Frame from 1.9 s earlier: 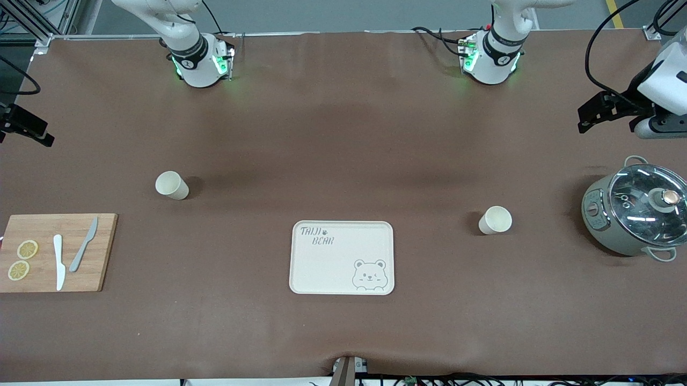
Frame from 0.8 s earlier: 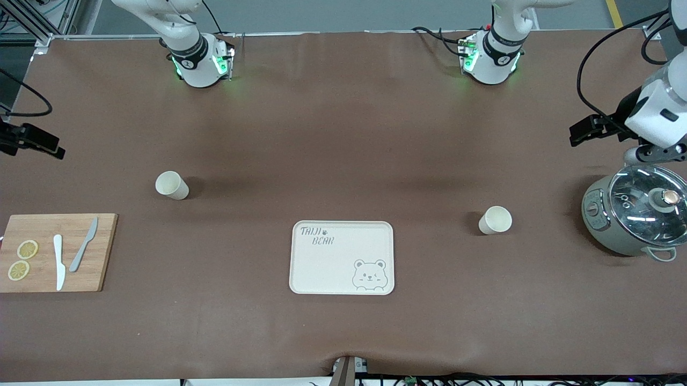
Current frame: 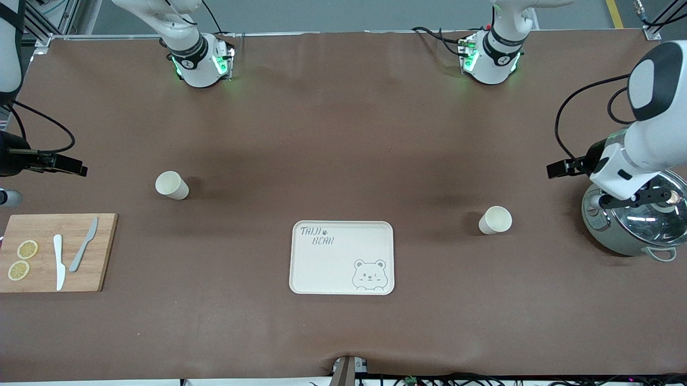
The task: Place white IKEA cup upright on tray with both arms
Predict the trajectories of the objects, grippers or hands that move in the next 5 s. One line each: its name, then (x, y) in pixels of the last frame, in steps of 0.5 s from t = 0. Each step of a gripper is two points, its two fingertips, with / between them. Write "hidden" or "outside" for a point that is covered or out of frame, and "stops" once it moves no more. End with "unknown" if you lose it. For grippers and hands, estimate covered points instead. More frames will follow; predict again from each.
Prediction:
white cup: (495, 221) (495, 221) (495, 221) (495, 221) (494, 221) (493, 222) (491, 224) (484, 229) (465, 238) (431, 246) (403, 246)
robot's left gripper: (550, 175)/(587, 170) (532, 195)/(566, 189) (515, 207)/(546, 202) (505, 217)/(531, 213) (498, 222)/(517, 219) (502, 221)/(503, 221) (500, 223)/(501, 223) (493, 230)/(494, 230) (480, 237)/(481, 237) (441, 246)/(442, 245) (400, 242)/(401, 242)
robot's right gripper: (46, 168)/(85, 171) (50, 162)/(84, 169) (50, 170)/(82, 178) (85, 179)/(112, 188) (109, 160)/(136, 173) (125, 173)/(148, 185) (141, 172)/(164, 183) (154, 170)/(170, 178) (163, 174)/(164, 175) (160, 170)/(161, 170) (141, 169)/(141, 170)

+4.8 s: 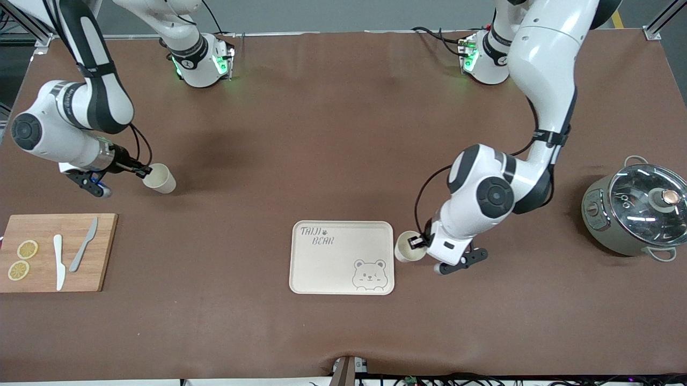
white cup: (160, 179) (165, 189) (169, 199) (186, 212) (251, 239) (296, 249) (307, 243) stops
white cup: (409, 247) (396, 246) (382, 245) (371, 244) stops
robot's left gripper: (418, 245)/(419, 244) (386, 241)/(387, 240) (380, 242)/(382, 242) (377, 250)/(398, 241) (443, 255)/(474, 241) (529, 239)/(562, 224) (570, 214)/(608, 199) (596, 177)/(639, 165) (599, 152)/(646, 144) (590, 125)/(637, 121) (584, 118)/(631, 115)
robot's right gripper: (148, 170)/(149, 170) (131, 168)/(131, 169) (133, 184)/(134, 184) (172, 202)/(173, 202) (244, 222)/(245, 223) (300, 241)/(300, 242) (305, 230)/(305, 230) (302, 223)/(306, 235) (294, 208)/(305, 236) (273, 218)/(289, 245) (202, 215)/(213, 249)

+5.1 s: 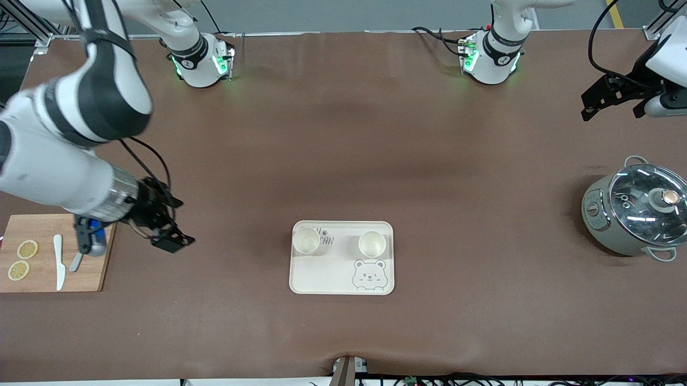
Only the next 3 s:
robot's right gripper: (180, 206)/(192, 240) (119, 167)/(143, 192) (28, 146)/(65, 153) (43, 138)/(86, 134) (28, 125)/(77, 126) stops

